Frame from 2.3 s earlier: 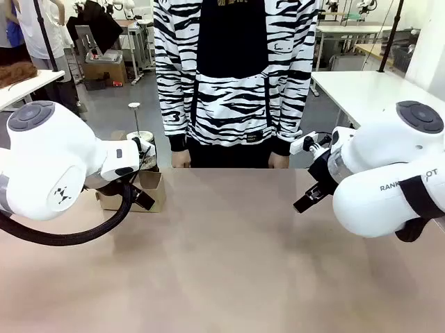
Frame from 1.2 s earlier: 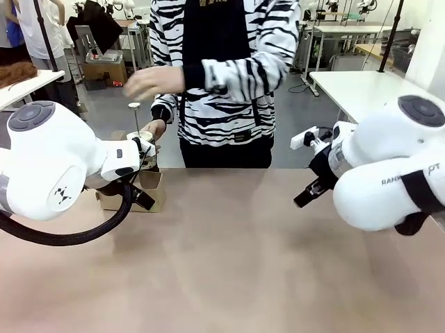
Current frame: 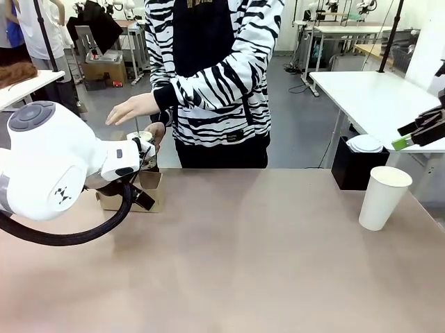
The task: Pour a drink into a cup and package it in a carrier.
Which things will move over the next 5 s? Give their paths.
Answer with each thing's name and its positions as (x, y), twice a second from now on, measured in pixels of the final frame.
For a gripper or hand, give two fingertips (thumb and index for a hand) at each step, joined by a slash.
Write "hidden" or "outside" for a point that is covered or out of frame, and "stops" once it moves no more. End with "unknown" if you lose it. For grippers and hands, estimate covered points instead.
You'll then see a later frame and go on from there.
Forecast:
glass French press: (143, 151) (143, 151) (143, 151) (143, 151) (143, 151) (145, 147) (151, 130) (157, 114) (157, 112) (157, 111) (167, 106)
hand on the left: (145, 132)/(152, 144) (145, 132)/(153, 144) (146, 132)/(153, 144) (147, 133)/(154, 144) (147, 133)/(154, 145) (147, 129)/(152, 140) (146, 107)/(146, 118) (146, 84)/(140, 95) (145, 83)/(140, 94) (144, 81)/(140, 93) (155, 77)/(151, 90)
hand on the right: (120, 122)/(106, 123) (123, 127)/(108, 128) (126, 132)/(109, 132) (129, 135)/(112, 134) (131, 137)/(116, 134) (134, 135)/(120, 130) (142, 114)/(126, 113) (150, 93)/(132, 95) (150, 89)/(131, 91) (150, 86)/(131, 87) (165, 76)/(144, 77)
robot's right gripper: (402, 133)/(396, 145) (405, 131)/(399, 144) (444, 134)/outside (444, 164)/outside (423, 186)/(430, 204) (418, 189)/(424, 208) (408, 188)/(412, 205) (396, 189)/(399, 205) (386, 187)/(386, 202) (374, 189)/(375, 203) (371, 190)/(371, 202)

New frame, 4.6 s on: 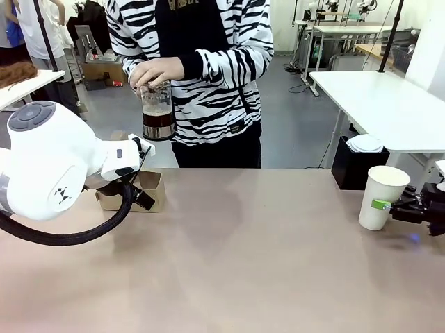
glass French press: (157, 110) (169, 105) (184, 98) (194, 98) (205, 99) (221, 107) (230, 114) (234, 118) (235, 119) (237, 118) (239, 115)
white paper cup: (382, 198) (382, 198) (378, 182) (324, 148) (275, 144) (264, 149) (263, 152) stops
hand on the left: (144, 81)/(140, 92) (157, 77)/(154, 89) (172, 71)/(169, 84) (181, 69)/(180, 84) (192, 74)/(192, 87) (210, 84)/(209, 97) (226, 91)/(222, 102) (236, 93)/(231, 103) (244, 93)/(237, 103) (250, 93)/(243, 101) (257, 90)/(250, 96)
hand on the right: (149, 85)/(131, 86) (169, 74)/(148, 75) (190, 65)/(168, 62) (205, 64)/(184, 60) (222, 67)/(202, 60) (229, 68)/(226, 73) (237, 73)/(243, 86) (244, 79)/(253, 95) (246, 83)/(257, 99) (249, 85)/(261, 101) (253, 85)/(264, 102)
robot's right gripper: (372, 189)/(373, 202) (370, 190)/(371, 202) (370, 175)/(369, 184) (317, 136)/(312, 141) (266, 136)/(258, 141) (257, 144)/(248, 150) stops

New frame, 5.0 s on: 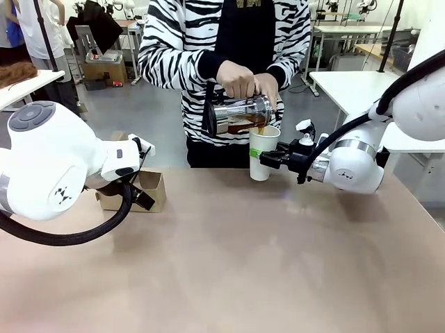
glass French press: (239, 115) (238, 117) (234, 125) (202, 134) (170, 143) (138, 152) stops
white plastic lid: hidden hidden hidden hidden hidden hidden hidden hidden hidden (298, 85) (291, 94)
hand on the left: (257, 90)/(250, 96) (252, 89)/(245, 97) (222, 105)/(218, 117) (195, 114)/(194, 125) (168, 122)/(169, 133) (140, 130)/(145, 140) (160, 160)/(156, 166) (188, 166)/(182, 173) (213, 165)/(207, 169) (236, 154)/(235, 168) (246, 145)/(249, 169)
hand on the right: (253, 85)/(264, 102) (250, 83)/(263, 99) (229, 80)/(232, 95) (199, 98)/(196, 107) (170, 116)/(160, 118) (140, 134)/(124, 130) (234, 142)/(234, 151) (281, 139)/(287, 144) (337, 134)/(346, 144) (320, 98)/(331, 111) (285, 86)/(295, 97)

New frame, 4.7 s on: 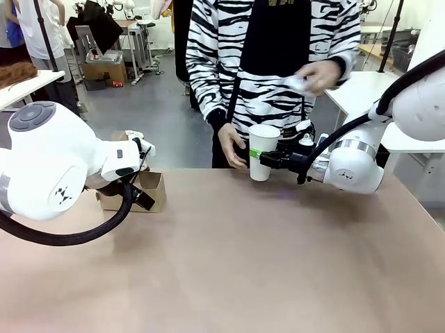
white plastic lid: (298, 85) (287, 100) (276, 115) (264, 130) stops
hand on the left: (245, 146)/(247, 169) (246, 145)/(250, 170) (248, 143)/(253, 171) (250, 142)/(256, 172) (250, 142)/(256, 172) (251, 143)/(256, 172) (250, 144)/(252, 176) (222, 153)/(221, 172) (194, 162)/(191, 167) (152, 143)/(147, 149) (140, 130)/(141, 137)
hand on the right: (295, 76)/(305, 88) (279, 93)/(288, 102) (263, 109)/(270, 116) (247, 126)/(252, 130) (246, 123)/(251, 133) (249, 127)/(250, 137) (249, 124)/(254, 133) (264, 131)/(270, 139) (280, 139)/(285, 146) (271, 147)/(275, 153) (269, 147)/(274, 154)

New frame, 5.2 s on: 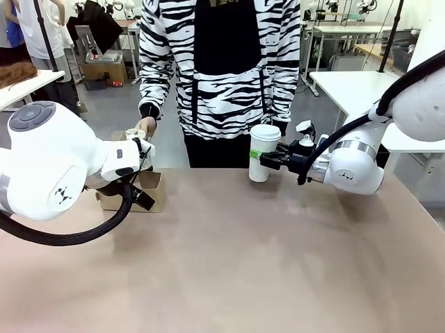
glass French press: (140, 150) (196, 133) (257, 123) (285, 105) (305, 87) (322, 80) (335, 74) (346, 69) (362, 66) (382, 70) (392, 77)
white paper cup: (263, 154) (268, 130) (287, 76) (297, 58) (302, 52) stops
white plastic lid: (265, 131) (271, 106) (290, 42) (301, 19) (308, 12) stops
hand on the left: (141, 129)/(148, 137) (188, 110)/(189, 125) (246, 107)/(248, 117) (273, 93)/(276, 101) (292, 77)/(296, 85) (312, 71)/(316, 79) (329, 68)/(332, 74) (339, 64)/(342, 71) (352, 61)/(356, 67) (371, 64)/(374, 72) (381, 70)/(384, 78)
robot's left gripper: (152, 208)/(129, 193) (152, 208)/(129, 193) (152, 208)/(129, 193) (152, 208)/(129, 193) (152, 208)/(129, 193) (152, 208)/(129, 193) (135, 183)/(106, 171) (127, 136)/(90, 127) (138, 132)/(104, 129) (140, 140)/(106, 136) (141, 142)/(108, 139)
robot's right gripper: (260, 146)/(251, 153) (265, 128)/(255, 133) (281, 69)/(271, 73) (296, 43)/(288, 46) stops

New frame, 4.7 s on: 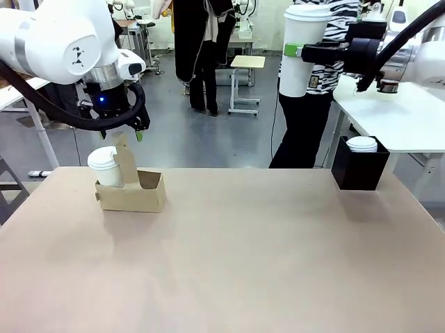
glass French press: (390, 74) (394, 79) (398, 84) stops
brown cardboard cup carrier: (131, 183) (131, 183) (131, 183) (131, 182) (132, 181) (140, 176) (171, 182) (202, 208) (219, 221) stops
white lidded paper cup: (109, 174) (109, 174) (109, 174) (109, 174) (110, 173) (117, 167) (147, 171) (179, 197) (197, 211) (200, 215) (201, 213)
hand on the left: (379, 67)/(382, 75) (383, 72)/(386, 80) (387, 77)/(389, 84) (384, 85)/(381, 93) (348, 96)/(354, 97) (304, 95)/(307, 98) (266, 96)/(261, 101) (224, 98)/(220, 104) outside outside outside
hand on the right: outside outside outside outside outside outside (309, 94)/(312, 98) (292, 102)/(293, 106) (279, 105)/(281, 109) (275, 112)/(275, 118) (265, 117)/(266, 123)
robot's left gripper: (141, 139)/(108, 136) (137, 144)/(117, 142) (135, 146)/(118, 144) (126, 147)/(125, 147) (127, 148)/(126, 148) (131, 135)/(130, 135) (171, 138)/(170, 138) (204, 168)/(203, 168) (224, 186)/(223, 186) (226, 188)/(225, 188) (243, 183)/(209, 184)

